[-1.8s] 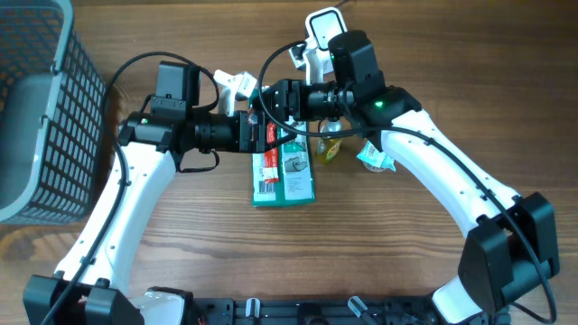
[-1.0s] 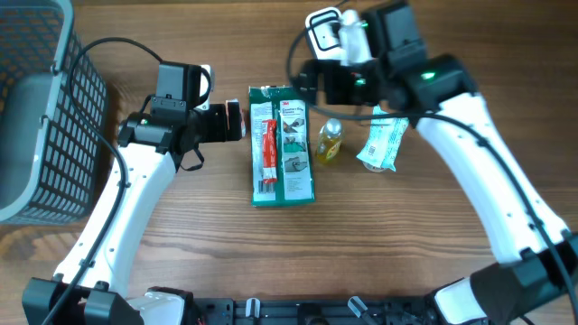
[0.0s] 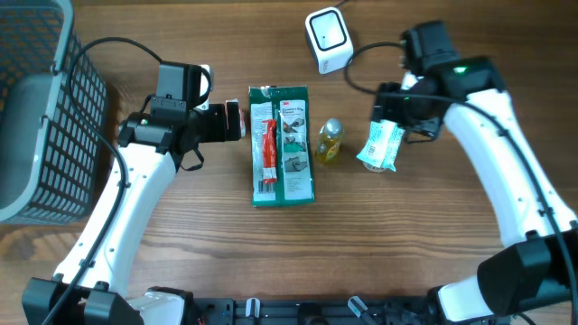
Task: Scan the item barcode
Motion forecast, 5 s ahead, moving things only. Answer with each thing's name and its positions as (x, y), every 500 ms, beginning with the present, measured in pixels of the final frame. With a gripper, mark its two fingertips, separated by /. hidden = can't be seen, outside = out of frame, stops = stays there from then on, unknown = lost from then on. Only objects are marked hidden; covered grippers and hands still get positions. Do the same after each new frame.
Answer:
light teal wipes packet: (383, 140) (406, 162) (430, 184) (439, 193) stops
small jar with green lid: (381, 152) (381, 152) (381, 152) (381, 152) (380, 152) (383, 159) (384, 161) (389, 158) stops
robot's right gripper: (373, 114)/(406, 123) (393, 142)/(394, 142) (431, 157)/(433, 158) (384, 139)/(415, 150) (364, 140)/(398, 150) (373, 155)/(398, 161) (367, 154)/(405, 162) (373, 151)/(412, 154) (373, 153)/(410, 160) (374, 158)/(417, 165) (379, 154)/(408, 152)

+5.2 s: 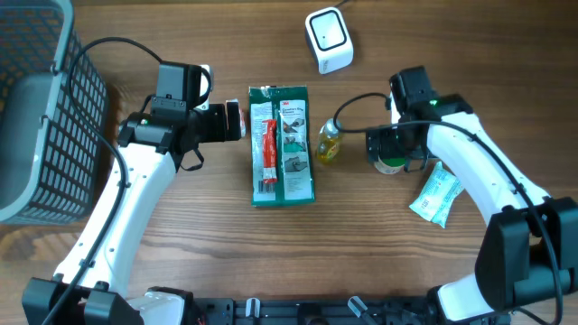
small jar with green lid: (391, 154) (390, 154) (390, 154) (397, 151) (398, 148) (397, 147) (396, 145) (400, 105) hidden hidden hidden
robot's right gripper: (372, 149)/(415, 148) (371, 151)/(414, 155) (369, 157)/(408, 159) (381, 159)/(410, 161) (383, 146)/(414, 148) (381, 146)/(412, 149) (380, 145)/(411, 147) (377, 135)/(407, 138) (348, 21)/(377, 17) outside outside

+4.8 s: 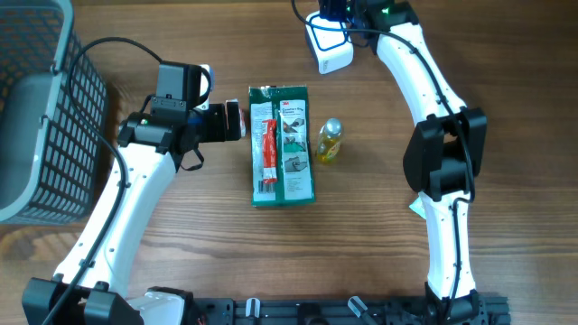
light teal wipes packet: (439, 194) (439, 194) (439, 194) (439, 194) (439, 194) (439, 194) (439, 194) (439, 194) (439, 194) (437, 193) (421, 188)
small jar with green lid: hidden hidden hidden hidden hidden hidden (486, 102) (489, 119) (482, 130) stops
robot's right gripper: outside (320, 9)/(346, 10) (320, 12)/(346, 13) outside (441, 65)/(472, 77) (447, 88)/(477, 101) (473, 91)/(505, 104) (471, 121)/(498, 134) (460, 122)/(497, 139) (465, 133)/(508, 158) (385, 179)/(422, 196)

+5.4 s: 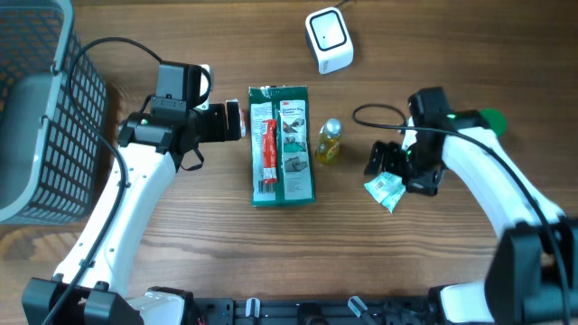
light teal wipes packet: (395, 181) (395, 181) (395, 181) (391, 182) (389, 182) (389, 183) (389, 186) (390, 191) stops
robot's right gripper: (366, 172)/(405, 188) (368, 161)/(406, 176) (409, 174)/(418, 179) (394, 185)/(395, 185) (382, 175)/(382, 175) (387, 175)/(388, 176) (388, 195)/(388, 195) (392, 179)/(392, 179) (386, 185)/(386, 185) (404, 182)/(404, 182) (402, 193)/(403, 193)

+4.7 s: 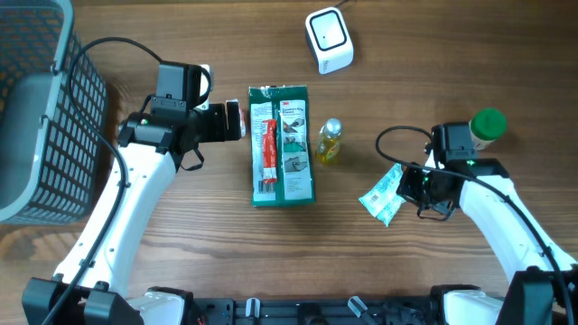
light teal wipes packet: (387, 194) (387, 195) (384, 191) (383, 190) (382, 190) (381, 190) (381, 190) (381, 190) (379, 193) (381, 190) (391, 173)
robot's right gripper: (404, 192)/(405, 193) (414, 195)/(414, 195) (385, 215)/(385, 215) (382, 221)/(388, 226) (392, 178)/(427, 188) (395, 181)/(431, 190) (402, 175)/(441, 188) (392, 191)/(414, 201) (393, 193)/(394, 194) (396, 189)/(397, 189) (407, 178)/(408, 179)

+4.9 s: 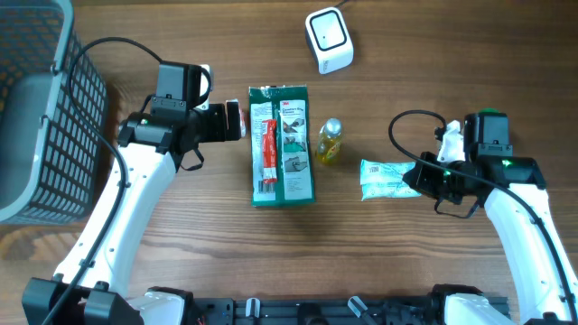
light teal wipes packet: (391, 180) (391, 145) (360, 43) (344, 8) (341, 14) hidden hidden (426, 151) (432, 151) (436, 152) (436, 167)
robot's right gripper: (406, 178)/(407, 178) (406, 141)/(407, 141) (417, 7)/(418, 7) outside (341, 10)/(342, 9) (331, 33)/(332, 32) (332, 36)/(333, 35) (432, 108)/(434, 108) (411, 137)/(449, 135) (411, 115)/(412, 115) (420, 167)/(422, 168)

